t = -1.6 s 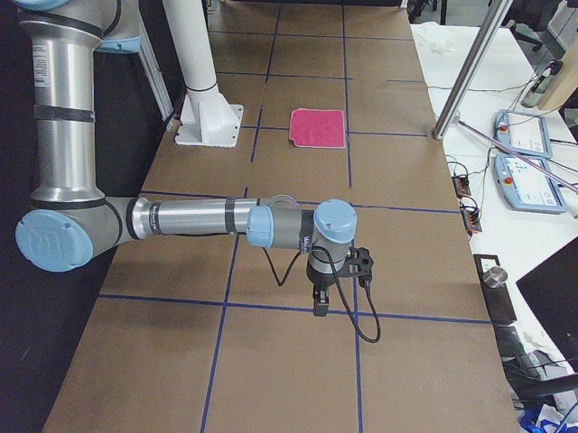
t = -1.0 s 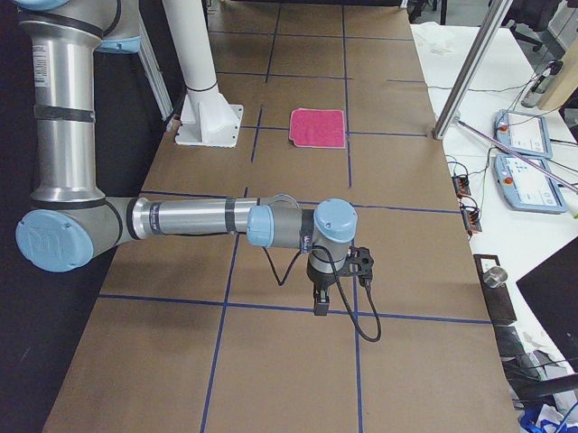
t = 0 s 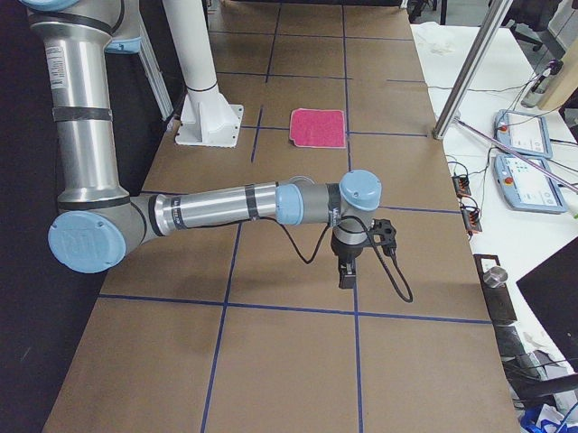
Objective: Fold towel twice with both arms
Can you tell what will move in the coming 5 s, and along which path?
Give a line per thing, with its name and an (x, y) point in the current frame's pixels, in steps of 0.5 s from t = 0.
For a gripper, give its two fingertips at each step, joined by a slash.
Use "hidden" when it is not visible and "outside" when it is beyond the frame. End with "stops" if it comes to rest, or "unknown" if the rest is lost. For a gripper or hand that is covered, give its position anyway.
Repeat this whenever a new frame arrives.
robot's left gripper: outside/(334, 2) (346, 15)/(346, 24) (346, 40)/(349, 49) (333, 61)/(340, 70) (310, 82)/(319, 92) (292, 93)/(301, 104) (290, 94)/(299, 106) (290, 95)/(299, 107) (292, 97)/(300, 109) (294, 100)/(302, 112) (295, 101)/(302, 112)
robot's right gripper: (338, 257)/(342, 286) (352, 222)/(356, 247) (345, 178)/(345, 199) (330, 149)/(324, 167) (317, 137)/(309, 153) (303, 129)/(294, 144) (304, 121)/(294, 134) (305, 124)/(295, 136) stops

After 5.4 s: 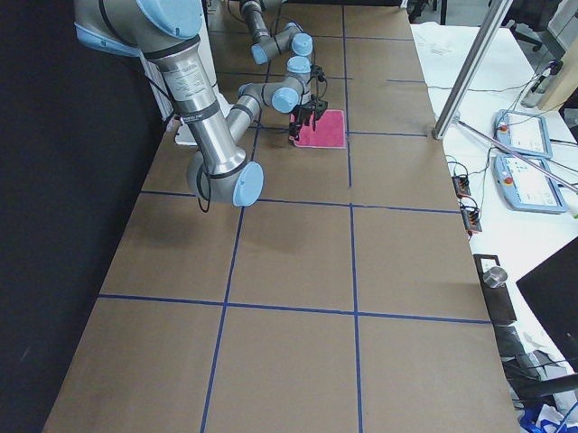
robot's right gripper: (306, 126)/(297, 140) (306, 125)/(297, 139) (306, 125)/(297, 138) (307, 124)/(297, 138) (306, 123)/(297, 136) (305, 128)/(295, 141) (300, 133)/(290, 146) (298, 134)/(288, 146) (299, 134)/(289, 146) (297, 138)/(291, 145) (295, 141)/(293, 142)

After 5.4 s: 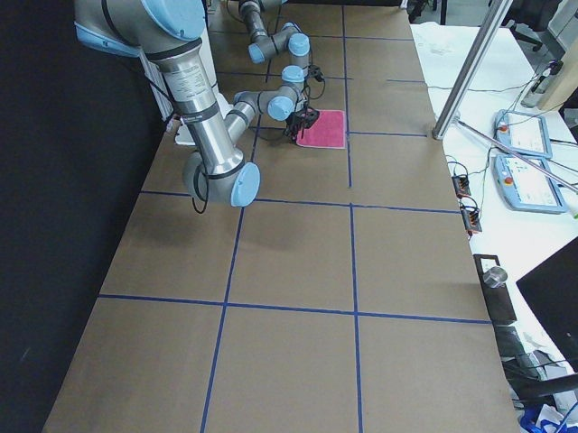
robot's left gripper: (297, 109)/(297, 109) (297, 109)/(297, 109) (295, 106)/(295, 106) (290, 102)/(290, 102) (289, 102)/(289, 102) (290, 102)/(291, 102) (294, 101)/(294, 102) (295, 103)/(295, 103) (294, 105)/(295, 105) (298, 102)/(298, 102) (307, 98)/(307, 98)
robot's right gripper: (294, 141)/(294, 141) (296, 138)/(296, 139) (297, 135)/(297, 136) (294, 133)/(294, 133) (293, 132)/(293, 132) (294, 132)/(294, 132) (296, 133)/(295, 133) (297, 134)/(296, 134) (298, 133)/(298, 133) (296, 128)/(296, 128) (302, 130)/(302, 130)

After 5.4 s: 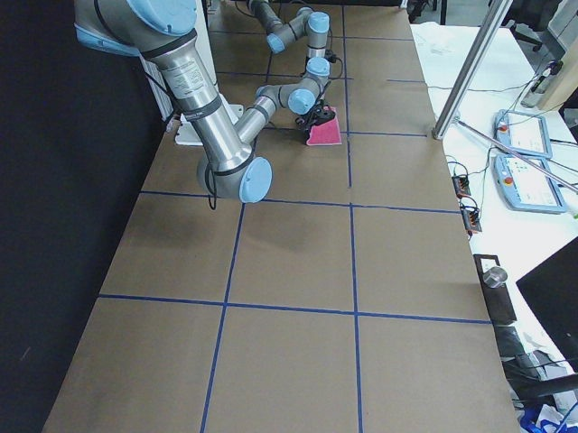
robot's left gripper: (310, 98)/(310, 98) (312, 97)/(312, 97) (316, 102)/(316, 102) (319, 101)/(319, 101) (321, 102)/(321, 102) (323, 101)/(324, 101) (326, 99)/(332, 100) (332, 89)/(347, 93) (333, 81)/(344, 86) (330, 83)/(336, 88) (319, 94)/(324, 102)
robot's right gripper: (307, 131)/(307, 132) (313, 130)/(312, 130) (319, 130)/(318, 130) (324, 131)/(324, 132) (326, 132)/(326, 133) (329, 132)/(329, 132) (339, 131)/(334, 134) (361, 126)/(347, 138) (363, 131)/(350, 146) (359, 150)/(352, 169) (365, 192)/(365, 213)

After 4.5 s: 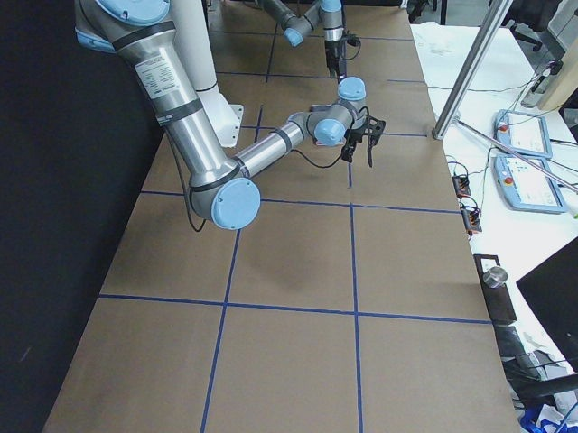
robot's left gripper: (330, 82)/(336, 88) (319, 94)/(324, 102) (316, 98)/(320, 106) (313, 101)/(316, 107) (312, 103)/(314, 108) (310, 105)/(312, 110) (310, 107)/(312, 110) (311, 108)/(311, 108) (311, 106)/(311, 106) (316, 104)/(316, 104) (318, 112)/(318, 112)
robot's right gripper: (359, 150)/(351, 168) (365, 191)/(365, 213) (364, 210)/(366, 233) stops

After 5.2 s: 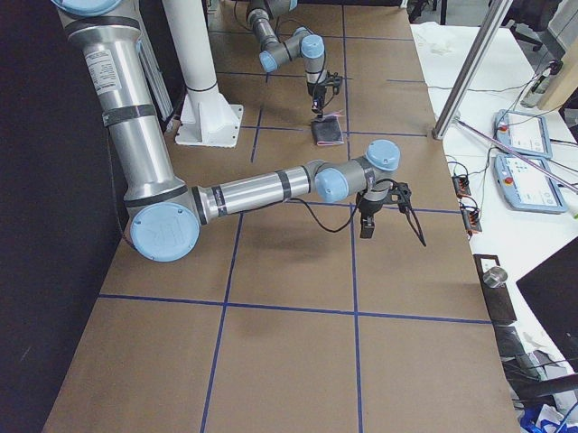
robot's left gripper: (320, 117)/(320, 118) (322, 127)/(322, 128) (320, 134)/(320, 134) (319, 137)/(318, 139) (330, 117)/(321, 129) (338, 84)/(332, 94) (353, 42)/(347, 50) (356, 8)/(350, 16) outside/(341, 0) outside/(333, 1) outside
robot's right gripper: (362, 212)/(363, 236) (362, 214)/(363, 238) (362, 215)/(363, 239) (362, 215)/(362, 239) (364, 213)/(365, 238) (372, 206)/(373, 230) (381, 202)/(384, 228) (383, 214)/(388, 241) (358, 253)/(361, 284) (338, 275)/(339, 307) (330, 267)/(331, 298)

